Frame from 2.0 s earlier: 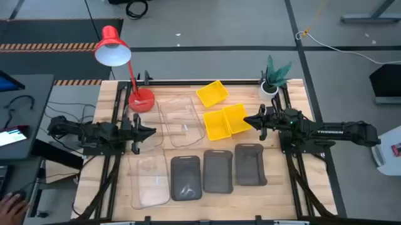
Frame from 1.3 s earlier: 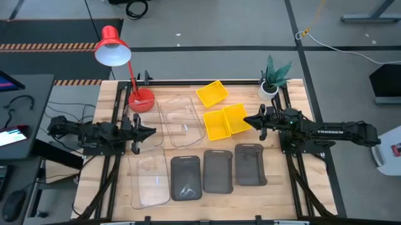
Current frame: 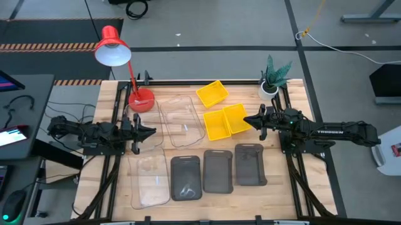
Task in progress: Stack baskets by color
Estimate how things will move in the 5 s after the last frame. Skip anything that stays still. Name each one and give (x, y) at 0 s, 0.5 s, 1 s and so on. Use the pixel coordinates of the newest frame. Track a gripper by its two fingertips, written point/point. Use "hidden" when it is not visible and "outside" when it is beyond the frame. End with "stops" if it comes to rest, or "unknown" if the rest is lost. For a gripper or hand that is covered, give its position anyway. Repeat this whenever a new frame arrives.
robot's right gripper: (243, 119)/(243, 118) (249, 103)/(249, 103) (244, 112)/(244, 111) (237, 121)/(237, 120) (230, 130)/(230, 130) (215, 142)/(215, 141) (204, 156)/(204, 154) (204, 166)/(204, 160) (211, 182)/(211, 175) (213, 194)/(214, 187) (214, 198)/(215, 190)

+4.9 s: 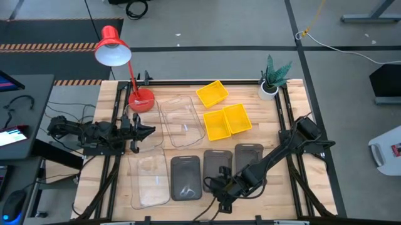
gray translucent tray: (218, 171) (218, 171) (217, 171) (216, 170) (224, 165) (237, 162) (247, 164) (251, 165) (252, 164) (248, 174) (247, 177)
gray translucent tray: (250, 165) (250, 165) (250, 165) (250, 165) (250, 165) (250, 165) (250, 165) (250, 165) (251, 165) (248, 174) (247, 176)
robot's right gripper: (214, 197)/(214, 190) (216, 198)/(216, 188) (217, 196)/(217, 194) (217, 194)/(217, 193) (224, 185)/(224, 185) (236, 187)/(236, 187) (245, 192)/(245, 192) (251, 188)/(251, 187) (253, 188)/(253, 187) (245, 200)/(245, 197) (242, 203)/(242, 198)

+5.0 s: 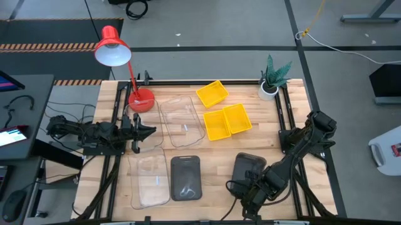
gray translucent tray: (186, 178) (186, 178) (186, 178) (186, 178) (188, 177) (190, 176) (207, 167) (231, 169) (247, 172) (255, 174) (250, 177)
robot's right gripper: (242, 203)/(242, 198) (212, 195)/(212, 190) (196, 203)/(195, 198) (190, 206)/(188, 196) (193, 202)/(192, 196) (198, 199)/(198, 198) (211, 192)/(211, 192) (234, 195)/(234, 194) (247, 199)/(247, 199) (254, 201)/(254, 201) (253, 204)/(253, 204)

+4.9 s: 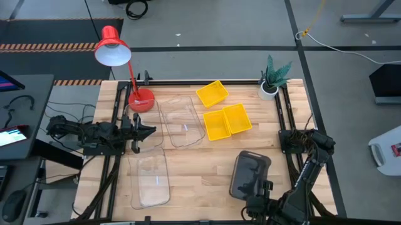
robot's right gripper: (253, 204)/(253, 203) (253, 205)/(253, 203) (255, 205)/(256, 202) (252, 203)/(253, 198) (239, 184)/(239, 182) (228, 164)/(228, 162) (222, 154)/(221, 152) (220, 148)/(219, 143) (218, 145)/(217, 140) (216, 141)/(216, 136) (216, 141)/(216, 135)

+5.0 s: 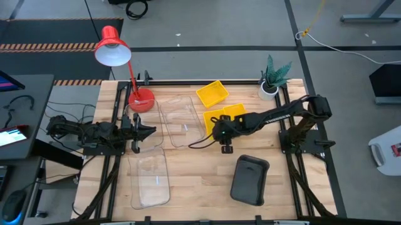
yellow basket: (217, 125) (217, 125) (217, 125) (224, 120) (235, 115) (240, 117) stops
robot's right gripper: (216, 141)/(216, 135) (217, 139)/(217, 136) (217, 141)/(216, 141) (220, 132)/(220, 131) (234, 127)/(234, 126) (238, 128)/(238, 128) (237, 131)/(237, 129) (231, 129)/(232, 124) (216, 114)/(217, 110) (207, 103)/(208, 99) (208, 99)/(210, 92)

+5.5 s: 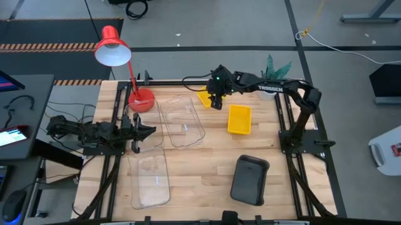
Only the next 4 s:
yellow basket: (212, 94) (212, 94) (212, 94) (212, 94) (215, 94) (218, 93) (219, 94) (216, 98) (217, 101)
robot's right gripper: (208, 98)/(209, 91) (208, 98)/(209, 90) (211, 104)/(212, 96) (213, 104)/(214, 97) (216, 105)/(216, 99) (219, 104)/(219, 102) (219, 103)/(219, 102) (215, 102)/(215, 102) (216, 104)/(216, 104)

